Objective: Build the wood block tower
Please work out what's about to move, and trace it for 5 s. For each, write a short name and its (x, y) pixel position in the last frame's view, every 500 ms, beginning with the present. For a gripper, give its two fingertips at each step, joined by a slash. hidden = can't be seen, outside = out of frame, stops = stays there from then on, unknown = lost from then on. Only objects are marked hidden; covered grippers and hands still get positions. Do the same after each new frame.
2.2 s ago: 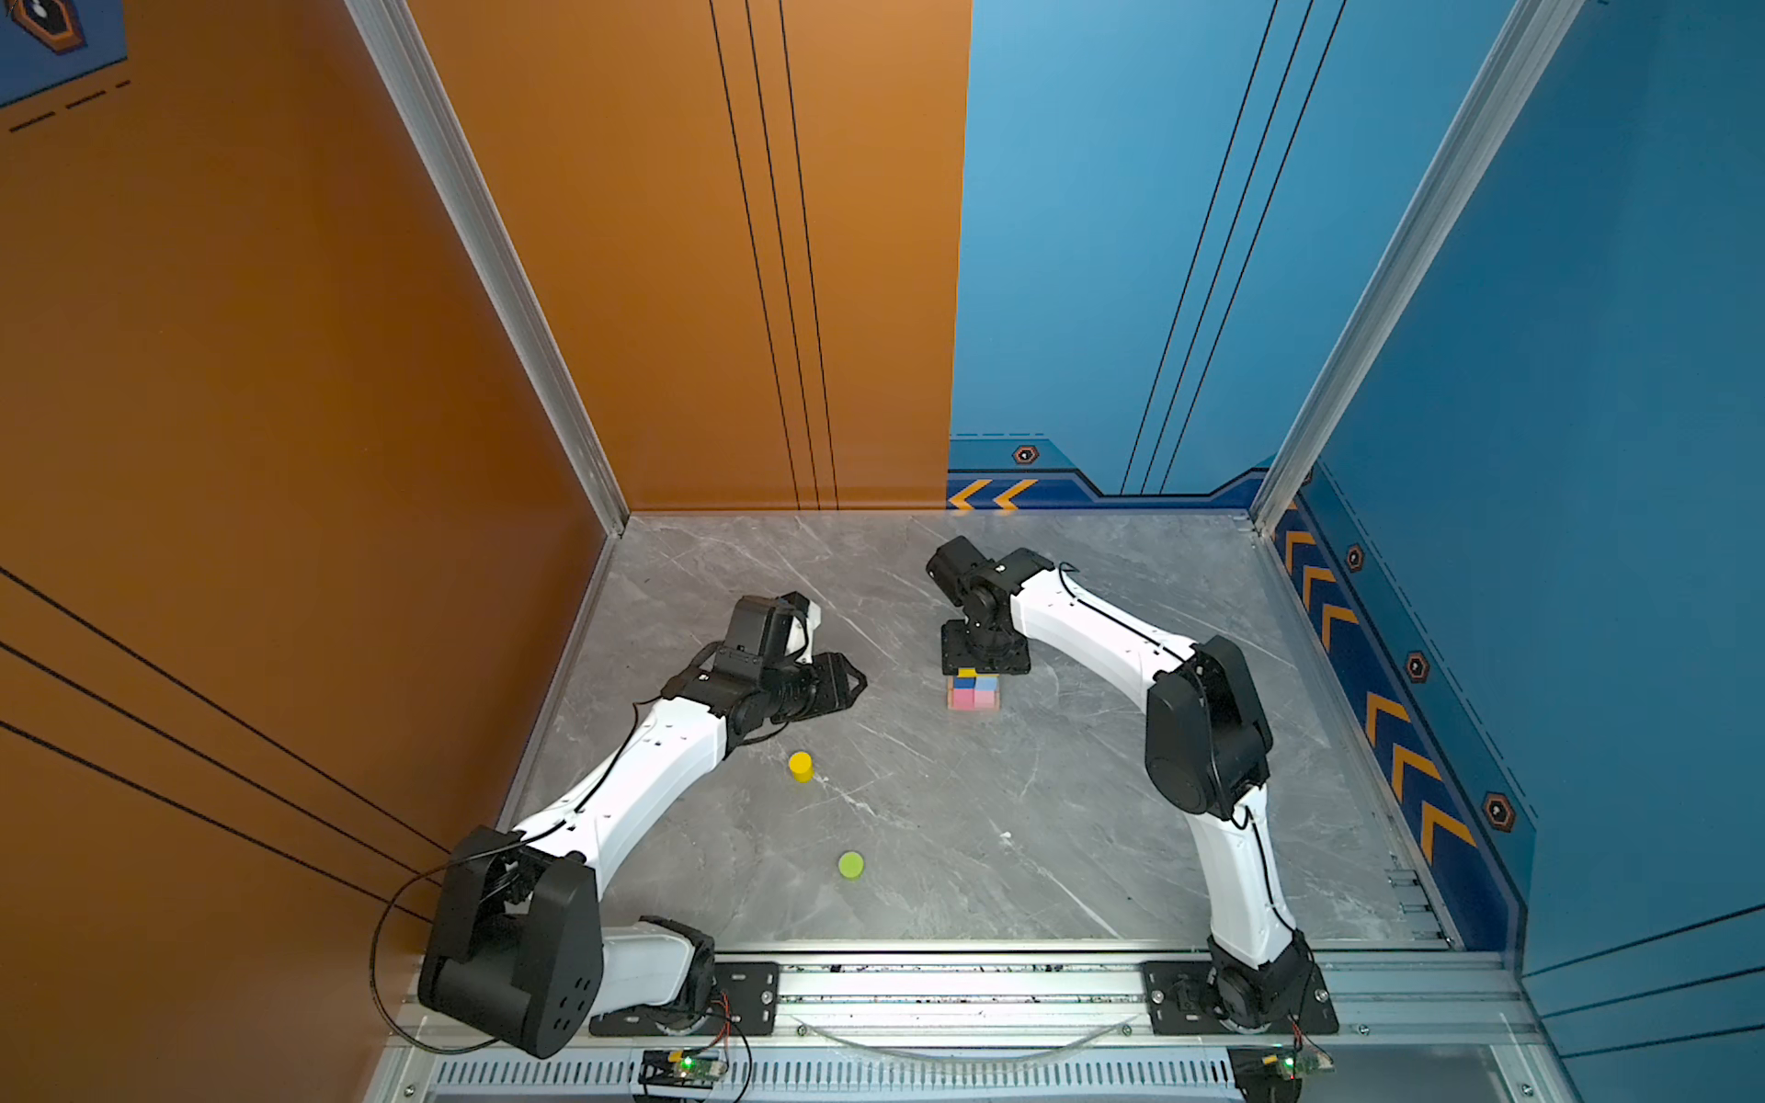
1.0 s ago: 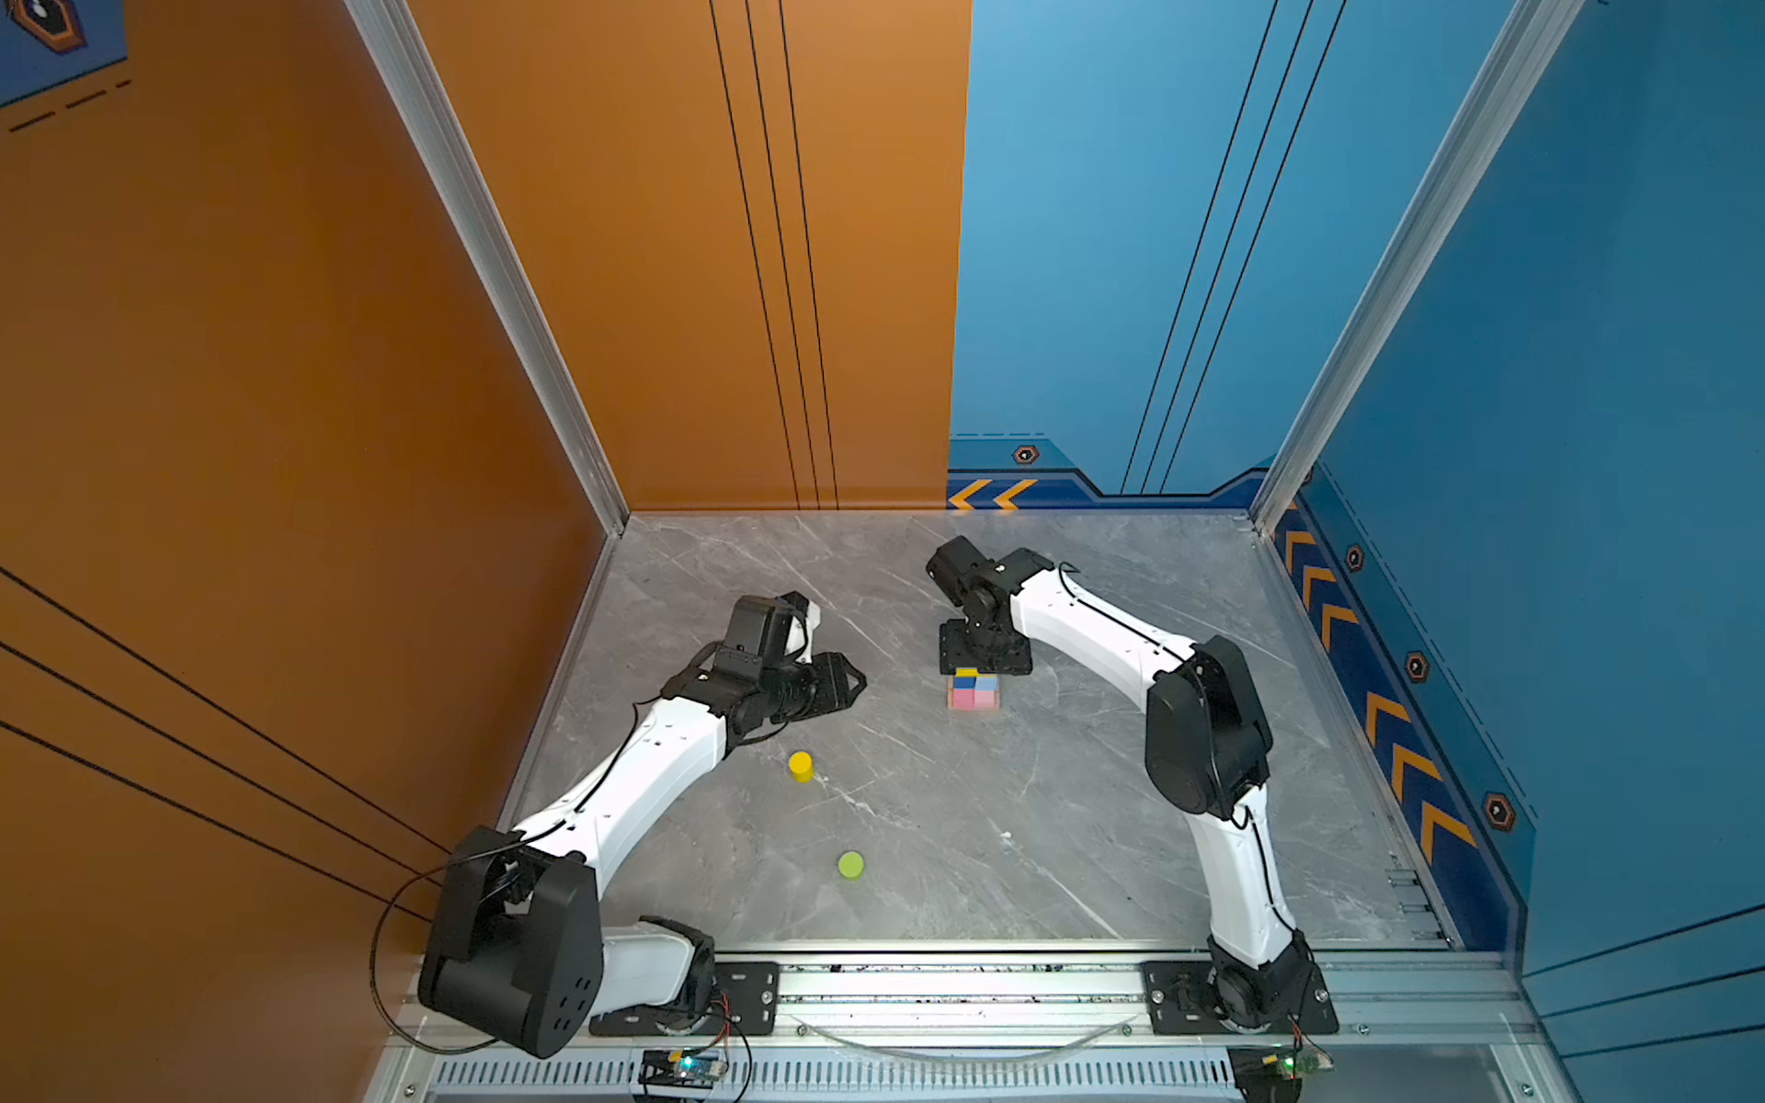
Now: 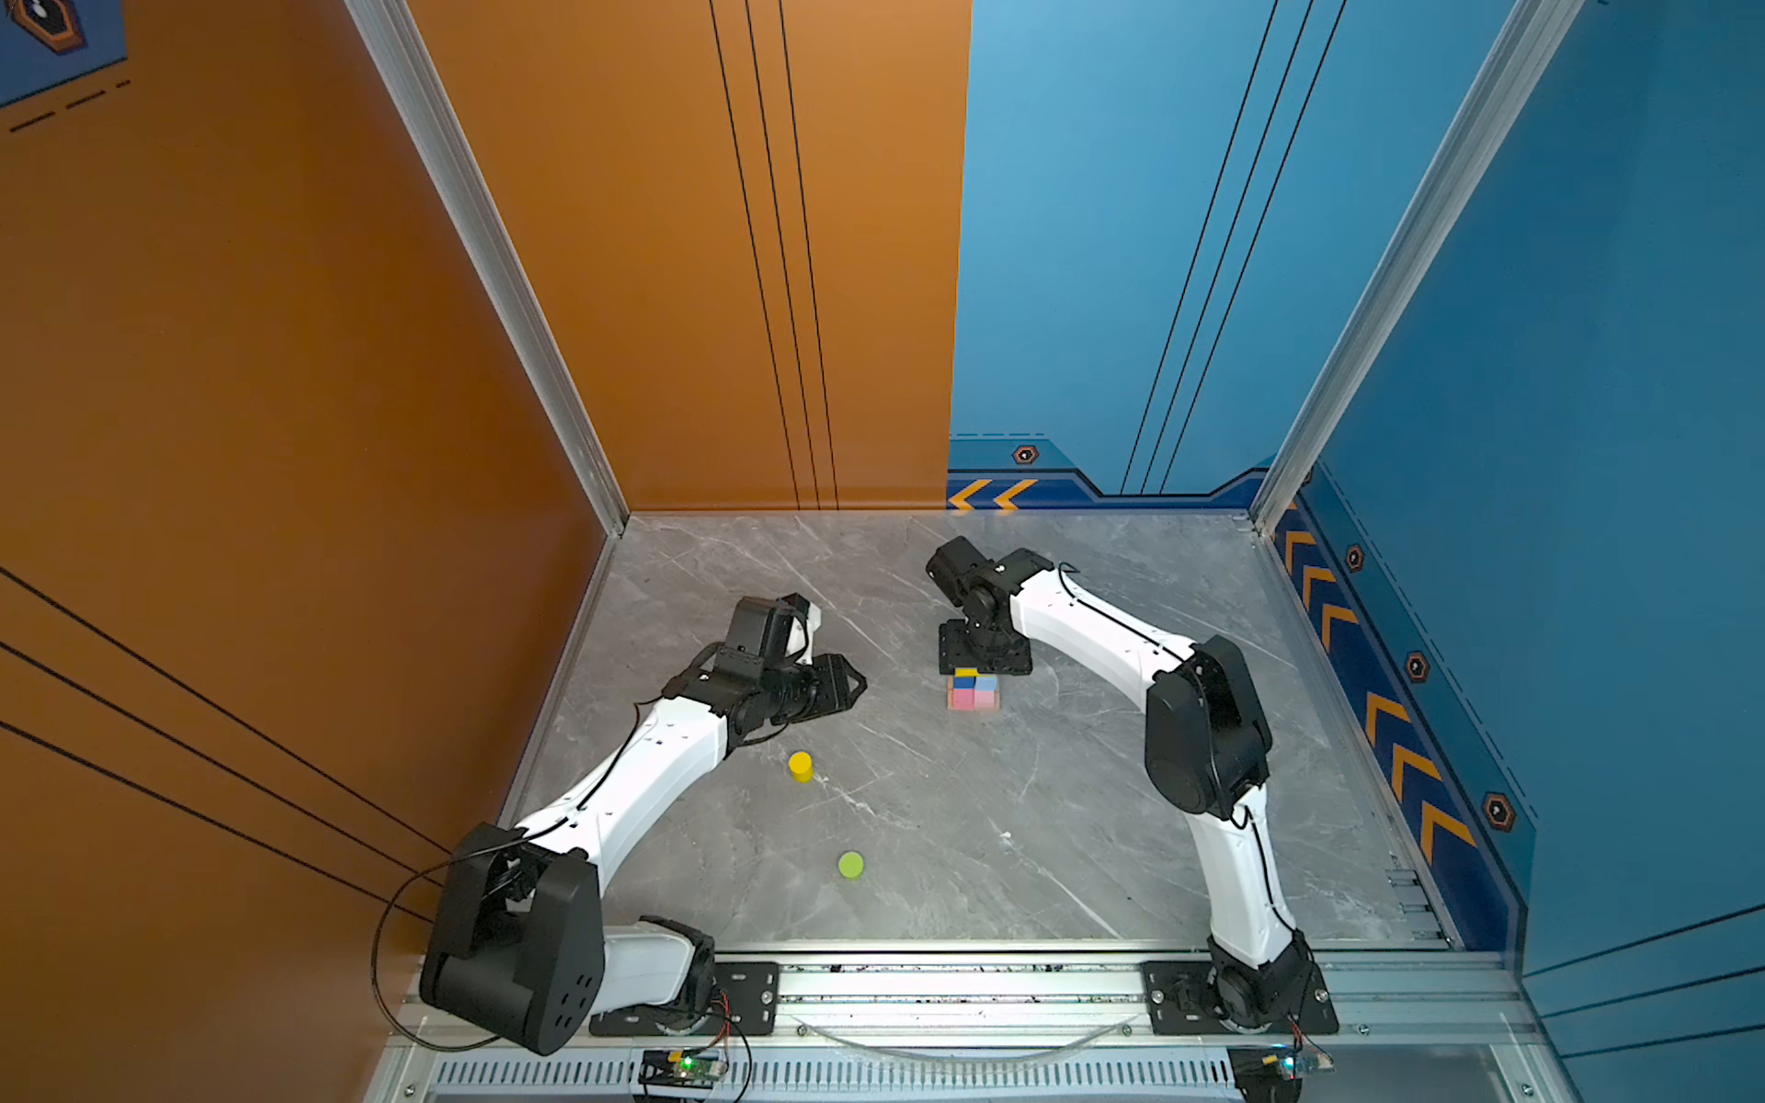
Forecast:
robot's left gripper: (837, 692)/(864, 684) (837, 693)/(864, 685) (838, 693)/(865, 685) (838, 693)/(865, 685) (825, 709)/(857, 700) (797, 735)/(834, 726) (788, 742)/(826, 734) stops
robot's right gripper: (954, 668)/(1005, 668) (953, 669)/(1005, 669) (955, 673)/(1007, 673) (951, 669)/(1011, 670) (971, 641)/(1036, 646) (1046, 661)/(1052, 662) (1022, 671)/(1023, 672) stops

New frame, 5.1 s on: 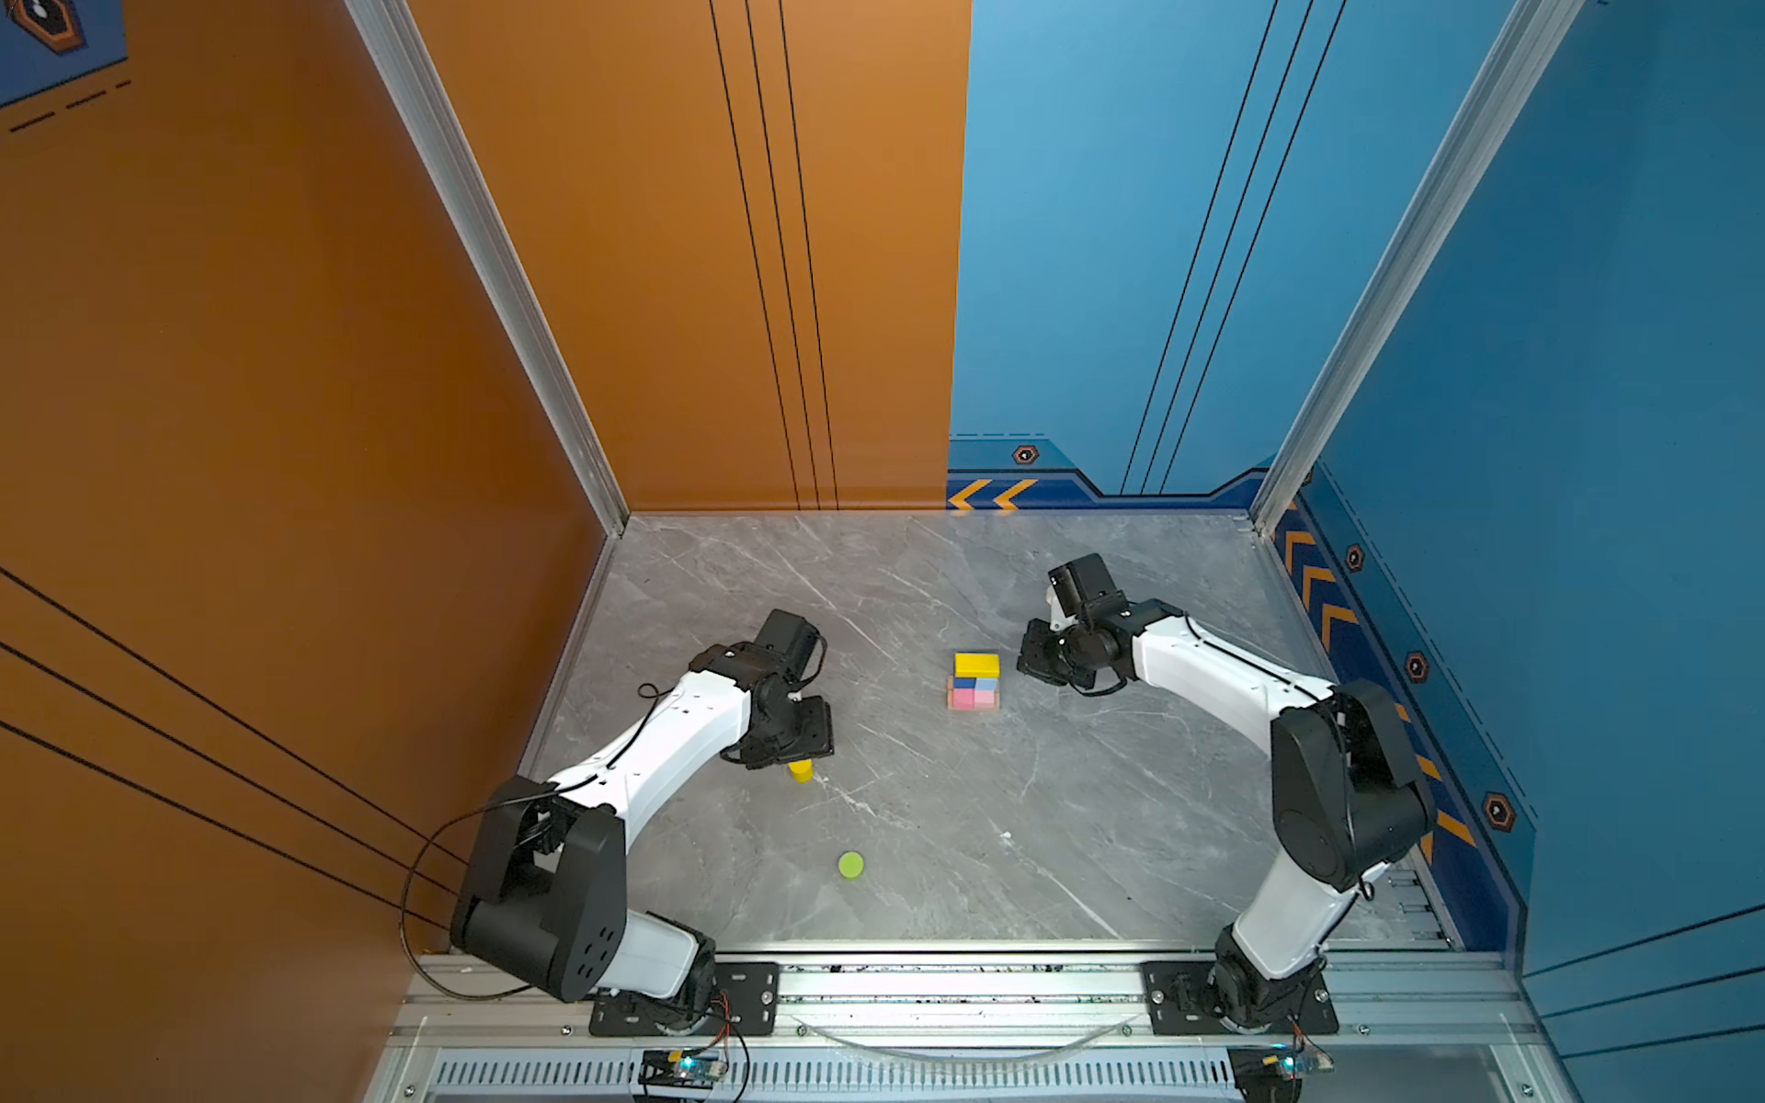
robot's left gripper: (784, 757)/(828, 748) (783, 771)/(823, 765) (789, 771)/(819, 766) (793, 771)/(813, 767) (796, 769)/(817, 766) (829, 715)/(849, 714) (910, 648)/(929, 653) (956, 641)/(975, 650) (959, 647)/(977, 656) stops
robot's right gripper: (1023, 665)/(1025, 665) (1059, 678)/(1061, 679) (1072, 680)/(1073, 680) (1074, 680)/(1075, 681) (1072, 679)/(1086, 686) (1073, 674)/(1110, 693) (1092, 677)/(1142, 709) (1111, 679)/(1158, 715) stops

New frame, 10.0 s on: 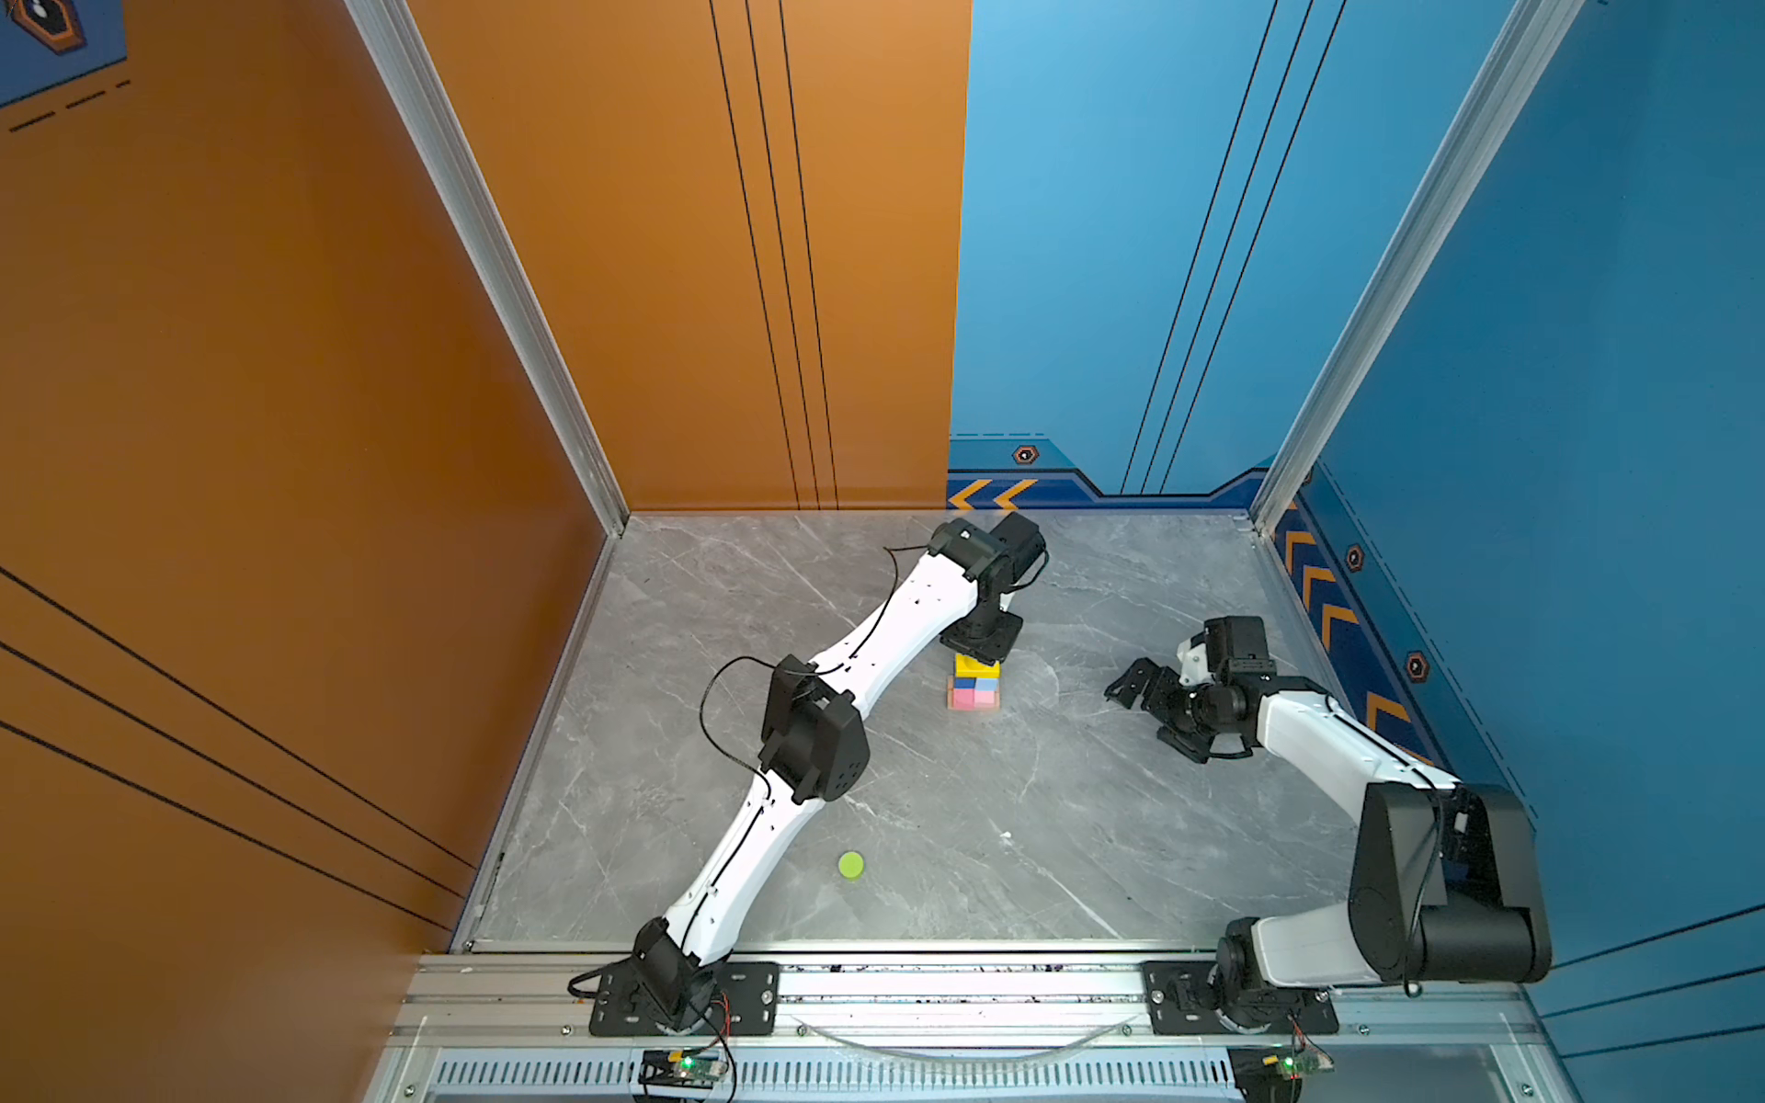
robot's left gripper: (969, 652)/(989, 660) (968, 652)/(990, 661) (964, 650)/(995, 664) (952, 639)/(998, 657) (918, 590)/(974, 607) (861, 641)/(921, 653) (818, 749)/(872, 753) (823, 814)/(867, 815) (832, 845)/(876, 850) (834, 858)/(876, 864) (832, 867)/(866, 871)
robot's right gripper: (1108, 692)/(1157, 732) (1108, 693)/(1157, 733) (1107, 692)/(1156, 732) (1107, 693)/(1156, 733) (1102, 692)/(1152, 729) (1097, 697)/(1148, 732) (1095, 711)/(1149, 743) (1103, 724)/(1157, 758) (1107, 732)/(1162, 766) stops

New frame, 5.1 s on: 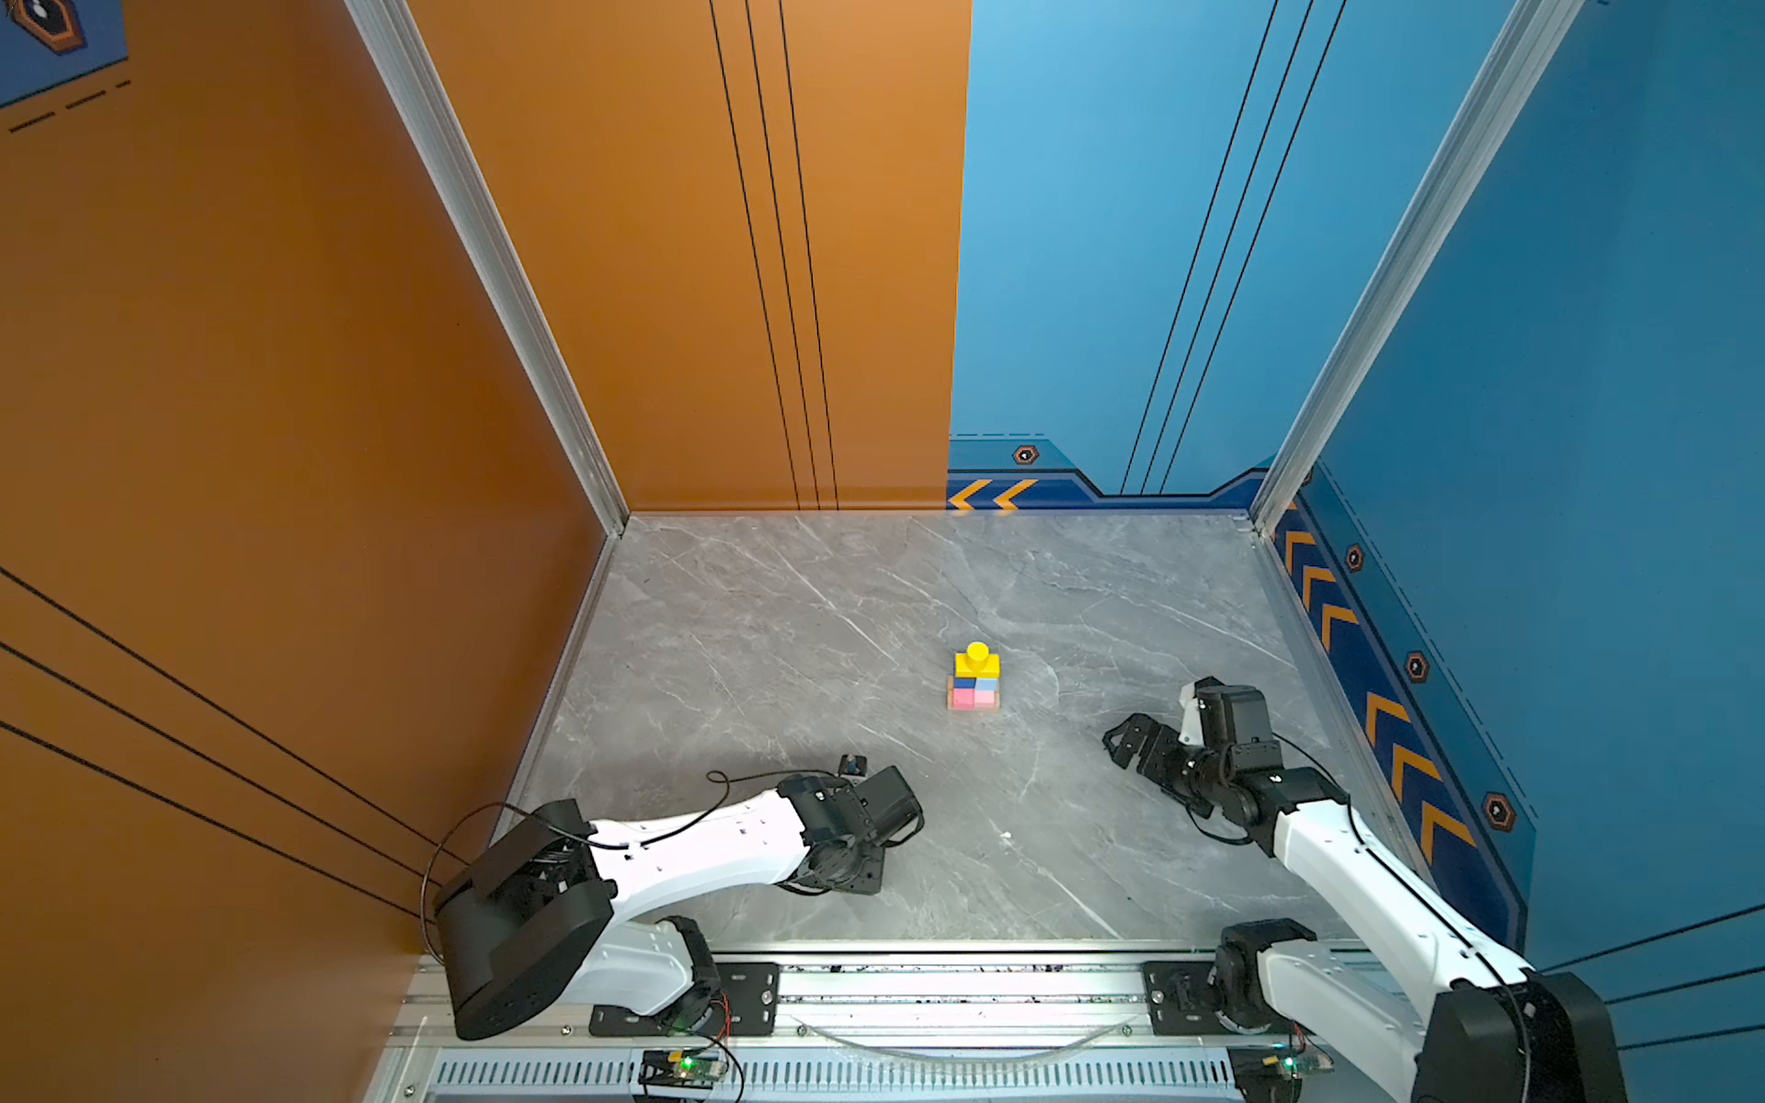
robot's left gripper: (833, 867)/(865, 871) (836, 866)/(867, 869) (838, 866)/(865, 868) (841, 867)/(863, 869) (858, 830)/(881, 834) (911, 710)/(932, 716) (952, 647)/(971, 656) (975, 641)/(993, 651) stops

